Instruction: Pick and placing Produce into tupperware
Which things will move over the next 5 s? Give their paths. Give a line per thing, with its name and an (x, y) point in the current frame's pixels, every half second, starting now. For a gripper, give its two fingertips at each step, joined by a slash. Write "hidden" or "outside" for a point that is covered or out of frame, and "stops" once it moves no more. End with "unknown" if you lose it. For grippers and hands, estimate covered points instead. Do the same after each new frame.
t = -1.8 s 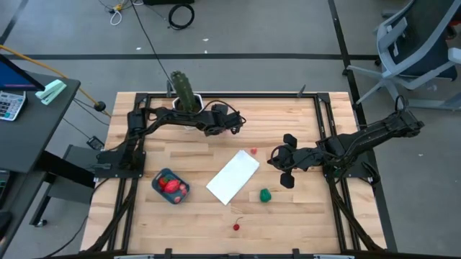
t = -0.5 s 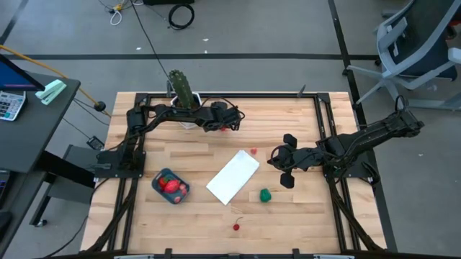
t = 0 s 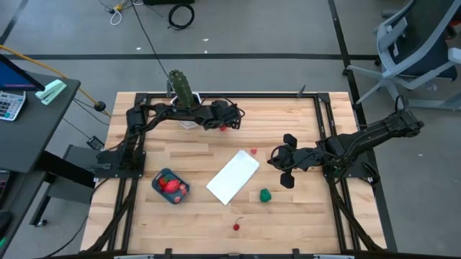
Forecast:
red strawberry: (223, 127) (223, 127) (222, 126) (224, 130) hidden hidden hidden hidden hidden (179, 192) (179, 192)
robot's left gripper: (222, 117)/(228, 118) (224, 117)/(227, 117) (225, 117)/(226, 117) (228, 121)/(228, 121) (230, 131)/(230, 131) (193, 160)/(193, 160) (181, 179)/(181, 179) (179, 183)/(180, 184) (175, 179)/(180, 181) (182, 159)/(186, 161) (186, 151)/(189, 153)
robot's right gripper: (267, 163)/(267, 162) (267, 163)/(267, 162) (267, 163)/(267, 162) (267, 163)/(267, 162) (268, 163)/(268, 162) (268, 162)/(268, 162) (268, 162)/(268, 162) (268, 162)/(268, 162) (268, 162)/(268, 162) (264, 167)/(265, 165) (255, 153)/(259, 145)

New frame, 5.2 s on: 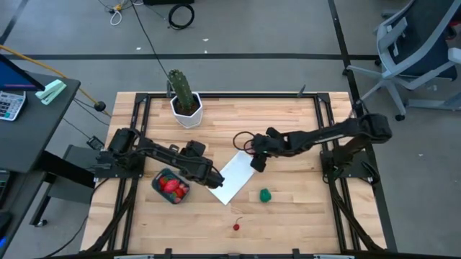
small pink strawberry: hidden hidden hidden (224, 166) (192, 181) (181, 187) (182, 187) stops
robot's left gripper: (187, 151)/(190, 152) (187, 150)/(191, 151) (189, 147)/(192, 148) (198, 123)/(200, 123) (184, 86)/(187, 87) (186, 85)/(188, 86) (188, 85)/(190, 86) (189, 86)/(192, 88) (196, 103)/(200, 106) (199, 120)/(201, 124) (197, 122)/(199, 125)
robot's right gripper: (252, 154)/(256, 146) (252, 152)/(257, 146) (251, 151)/(253, 148) (223, 168)/(223, 165) (185, 193)/(185, 189) (183, 192)/(183, 189) (180, 193)/(180, 185) (231, 176)/(232, 169) (267, 176)/(270, 168) (284, 189)/(282, 181) (264, 192)/(259, 184)

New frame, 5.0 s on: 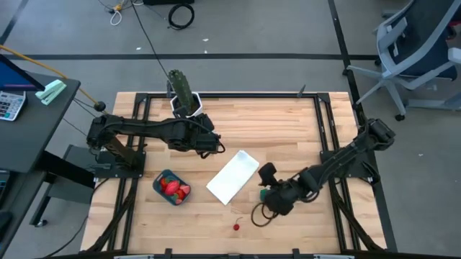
robot's left gripper: (197, 122)/(199, 125) (200, 122)/(203, 125) (213, 121)/(216, 124) (225, 118)/(228, 122) stops
robot's right gripper: (264, 192)/(259, 184) (266, 198)/(259, 189) (266, 205)/(259, 196) (268, 210)/(260, 201) (275, 214)/(264, 202) (273, 205)/(261, 197) (273, 201)/(261, 196) (270, 199)/(258, 195) (266, 200)/(254, 195) stops

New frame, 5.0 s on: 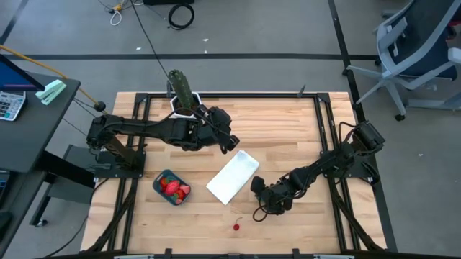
green toy vegetable: hidden (251, 196) (217, 190) (199, 188) (190, 190) (181, 192) (178, 194) stops
robot's left gripper: (228, 117)/(231, 120) (210, 95)/(214, 99) (193, 66)/(197, 70) (189, 77)/(193, 81) (183, 79)/(187, 83) stops
robot's right gripper: (265, 201)/(257, 196) (254, 199)/(246, 193) (224, 191)/(220, 180) (183, 199)/(180, 187) (172, 203)/(170, 191) (178, 200)/(176, 189) (178, 202)/(175, 187) (224, 195)/(222, 182) (240, 225)/(234, 214) stops

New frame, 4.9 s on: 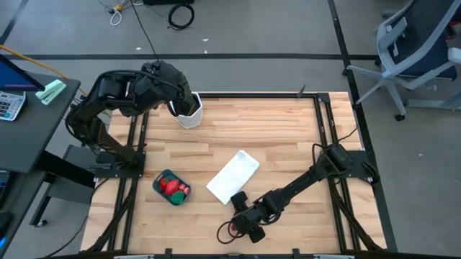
red cherry with stem: (236, 226) (234, 227) (233, 226) (208, 203) (183, 184) (169, 178) stops
robot's left gripper: (183, 80)/(187, 83) (183, 80)/(187, 84) (183, 80)/(187, 83) (183, 80)/(187, 83) (184, 74)/(188, 78) (184, 74)/(188, 77) (184, 74)/(187, 78) (179, 77)/(184, 81) (134, 72)/(138, 74) (172, 106)/(175, 108) (191, 120)/(193, 123)
robot's right gripper: (240, 226)/(235, 215) (239, 224)/(234, 214) (236, 219)/(236, 219) (210, 193)/(210, 193) (191, 183)/(191, 183) (174, 182)/(174, 182) (176, 183)/(174, 176) (213, 172)/(213, 165) (275, 152)/(278, 144) (291, 166)/(293, 158) (282, 188)/(281, 180)

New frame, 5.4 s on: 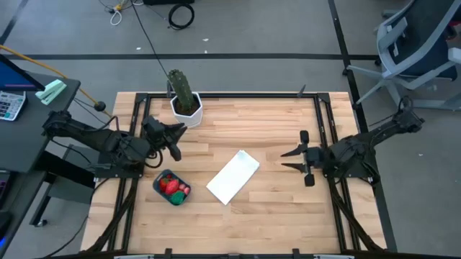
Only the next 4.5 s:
robot's left gripper: (185, 125)/(188, 128) (192, 135)/(194, 138) (175, 122)/(177, 125) (174, 130)/(176, 133) (178, 137)/(179, 141) (165, 131)/(166, 135) (169, 137)/(170, 141) (172, 140)/(172, 144) stops

